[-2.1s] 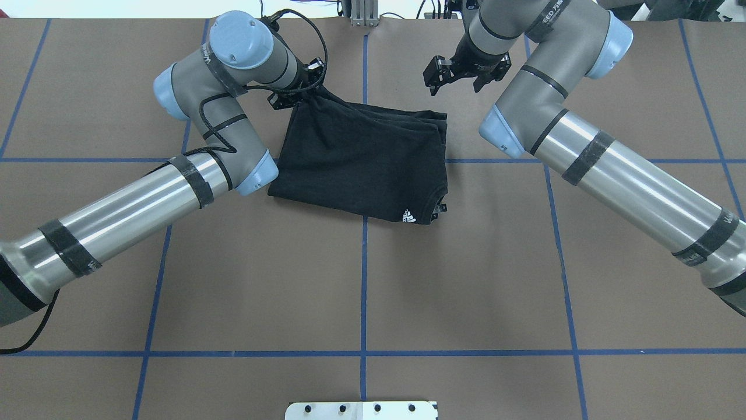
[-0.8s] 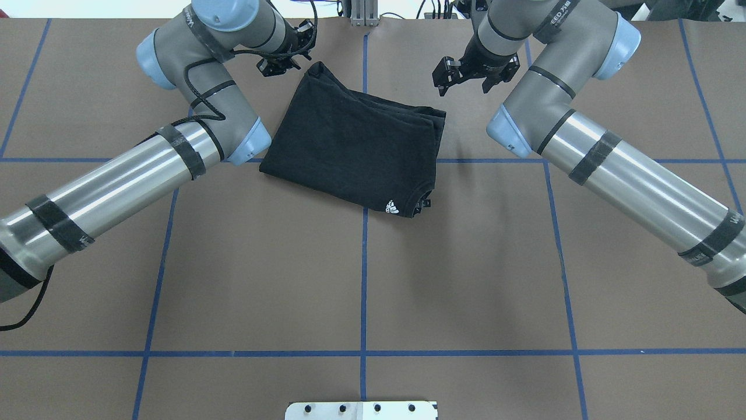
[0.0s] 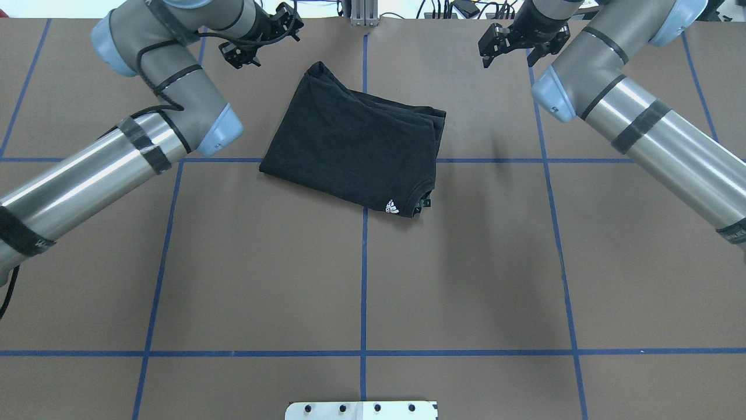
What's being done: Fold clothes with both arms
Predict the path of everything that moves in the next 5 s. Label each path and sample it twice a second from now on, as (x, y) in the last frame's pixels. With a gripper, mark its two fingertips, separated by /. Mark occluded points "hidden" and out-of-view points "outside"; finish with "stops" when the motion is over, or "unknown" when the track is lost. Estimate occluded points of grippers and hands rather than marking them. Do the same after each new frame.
robot's left gripper: (258, 63)/(294, 40) (180, 94)/(220, 80) (77, 110)/(122, 107) outside/(10, 118) outside outside outside outside outside outside outside
robot's right gripper: (486, 67)/(527, 65) (549, 66)/(591, 60) (637, 82)/(678, 72) (735, 106)/outside outside outside outside outside outside outside outside

